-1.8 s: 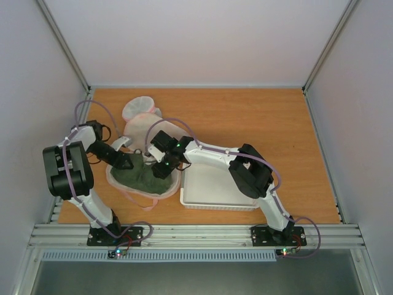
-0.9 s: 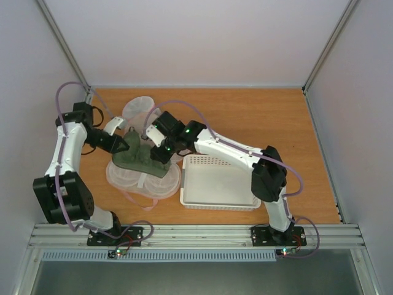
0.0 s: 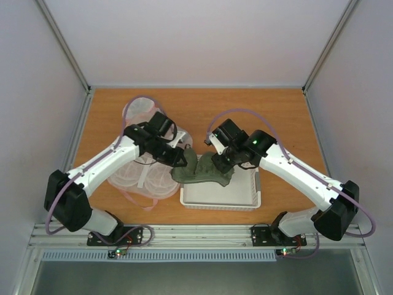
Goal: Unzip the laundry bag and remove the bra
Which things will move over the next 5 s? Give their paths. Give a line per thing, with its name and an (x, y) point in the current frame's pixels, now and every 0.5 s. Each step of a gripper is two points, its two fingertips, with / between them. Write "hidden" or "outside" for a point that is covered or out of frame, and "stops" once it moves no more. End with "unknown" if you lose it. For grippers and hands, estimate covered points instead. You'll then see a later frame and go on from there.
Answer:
dark green bra: (201, 168) (213, 173) (219, 181) (217, 183) stops
robot's left gripper: (186, 165)/(187, 165) (197, 170)/(197, 170) (203, 173)/(204, 173) (195, 176)/(203, 179) (194, 174)/(208, 180) (200, 158)/(216, 167) (165, 119)/(184, 127) (110, 123)/(129, 119) (114, 142)/(132, 138) (114, 144)/(131, 141) (107, 156)/(120, 154)
robot's right gripper: (211, 159)/(215, 156) (221, 162)/(225, 158) (228, 173)/(232, 169) (226, 175)/(232, 165) (227, 170)/(238, 155) (213, 142)/(232, 131) (201, 120)/(223, 110) (175, 117)/(190, 107) (164, 126)/(176, 117) (166, 130)/(168, 127) (160, 122)/(160, 122)

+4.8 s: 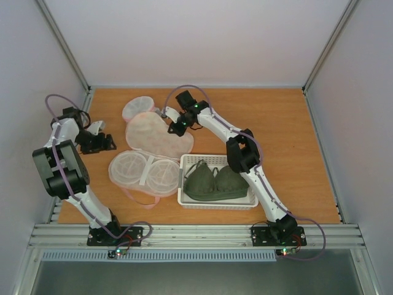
pink patterned mesh laundry bag: (152, 155) (147, 146) (149, 154) (146, 164) (143, 168) (140, 170) (141, 171) (142, 170) (127, 162) (119, 164) (112, 166)
robot's left gripper: (102, 150)/(118, 148) (113, 159)/(120, 158) (117, 160)/(120, 159) (116, 159)/(119, 158) (114, 158)/(117, 157) (100, 150)/(112, 145) (106, 159)/(121, 154) (117, 157)/(117, 157) (92, 158)/(92, 158) (79, 166)/(79, 166) (64, 171)/(82, 162)
robot's right gripper: (166, 128)/(166, 128) (150, 114)/(150, 114) (151, 130)/(151, 130) (141, 152)/(141, 152) (140, 171)/(140, 171) (138, 184)/(138, 174) (124, 188)/(125, 173) (135, 162)/(141, 146) (143, 152)/(152, 138) (148, 154)/(157, 140) (153, 154)/(164, 138)

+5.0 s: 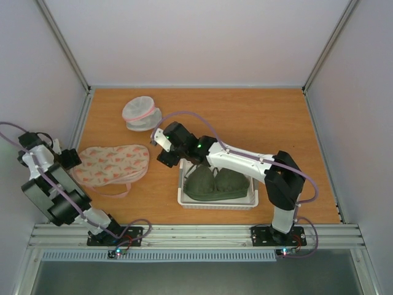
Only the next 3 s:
robot's left gripper: (63, 170)/(82, 160) (86, 137)/(108, 137) (125, 130)/(144, 135) (123, 138)/(143, 139) (122, 137)/(143, 139) (123, 135)/(143, 138) (120, 132)/(141, 134)
robot's right gripper: (153, 153)/(164, 138) (155, 148)/(170, 130) (214, 117)/(237, 110) (262, 108)/(285, 110) (262, 121)/(285, 122) (257, 131)/(278, 131) (256, 131)/(277, 130)

